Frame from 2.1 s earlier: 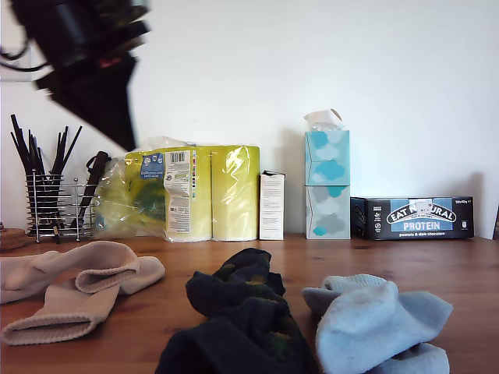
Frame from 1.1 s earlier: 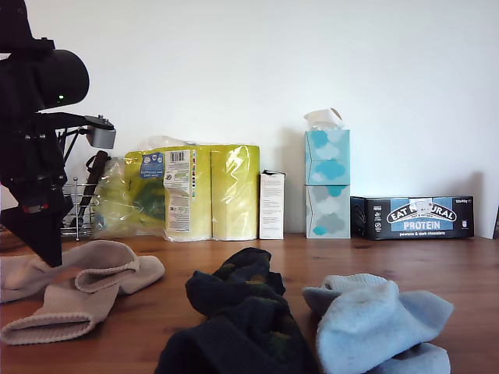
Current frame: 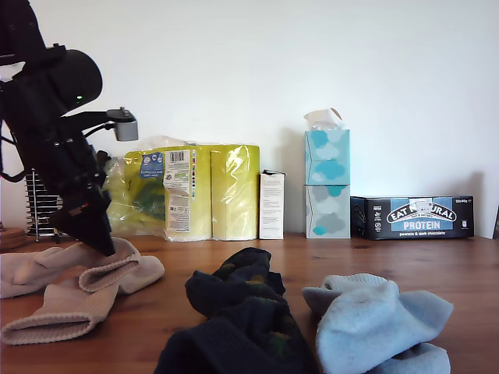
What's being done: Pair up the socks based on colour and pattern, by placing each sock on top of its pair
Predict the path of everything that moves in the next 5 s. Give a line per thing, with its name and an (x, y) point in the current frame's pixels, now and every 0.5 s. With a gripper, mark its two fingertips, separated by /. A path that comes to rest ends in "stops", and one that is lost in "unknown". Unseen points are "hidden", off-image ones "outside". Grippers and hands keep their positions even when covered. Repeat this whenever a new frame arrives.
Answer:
beige ribbed sock: (66, 265) (69, 267) (117, 231) (185, 174) (186, 181) (188, 188) (174, 209) (157, 235) (140, 260) (136, 273) (136, 275)
beige ribbed sock: (84, 301) (85, 301) (99, 298) (120, 294) (120, 294) (120, 294) (122, 295) (124, 296) (126, 297) (130, 299) (131, 299)
left gripper: (108, 255)/(113, 252) (124, 254)/(129, 252) (147, 212)/(152, 209) (183, 137)/(187, 134) (185, 142)/(190, 140) (188, 147)/(193, 145) (175, 177)/(180, 175) (159, 213)/(163, 211) (142, 250)/(147, 247) (135, 228)/(170, 213) (150, 216)/(156, 205)

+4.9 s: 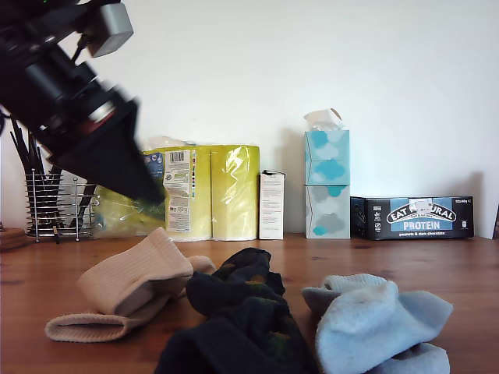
beige ribbed sock: (136, 275) (136, 275) (136, 275) (143, 263) (169, 208) (182, 175) (150, 233) (122, 275) (124, 276) (135, 283) (134, 284)
left gripper: (156, 203)/(161, 199) (140, 253)/(146, 220) (164, 235)/(166, 211) (165, 239)/(169, 235) (191, 165)/(196, 161) (196, 124)/(201, 120) (162, 199)/(168, 195) (131, 258)/(137, 254) (76, 259)/(90, 254) (146, 192)/(155, 189) (151, 240)/(159, 237)

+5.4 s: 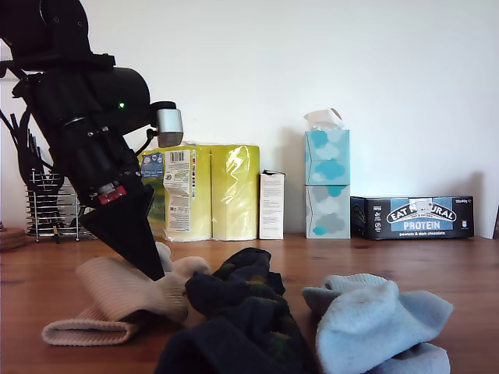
beige ribbed sock: (134, 285) (133, 286) (136, 268) (167, 228) (195, 201) (190, 218) (185, 227) (160, 239) (125, 276) (113, 285) (108, 287)
beige ribbed sock: (128, 302) (128, 302) (128, 302) (128, 302) (128, 302) (128, 302) (128, 302) (112, 312) (90, 325) stops
left gripper: (156, 279)/(162, 275) (157, 278)/(164, 274) (164, 253)/(169, 249) (195, 189)/(200, 186) (222, 148)/(226, 145) (214, 178)/(219, 175) (206, 196)/(211, 193) (170, 205)/(175, 201) (125, 246)/(130, 241) (93, 253)/(102, 244) (48, 239)/(65, 231)
right gripper: outside outside outside outside outside outside outside outside outside (437, 3)/(448, 13) (433, 1)/(437, 4)

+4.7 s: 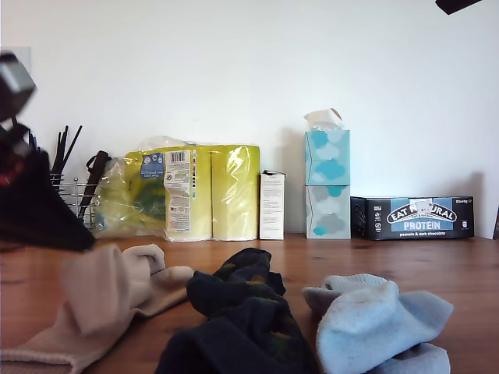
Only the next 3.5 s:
beige ribbed sock: (109, 285) (108, 288) (108, 288) (94, 295) (84, 299) stops
left gripper: (83, 251)/(93, 242) (43, 235)/(61, 228) (95, 236)/(104, 229) (81, 277)/(89, 270) (64, 256)/(72, 250) outside outside outside
right gripper: (437, 3)/(448, 13) (431, 0)/(434, 2) outside outside outside outside outside outside

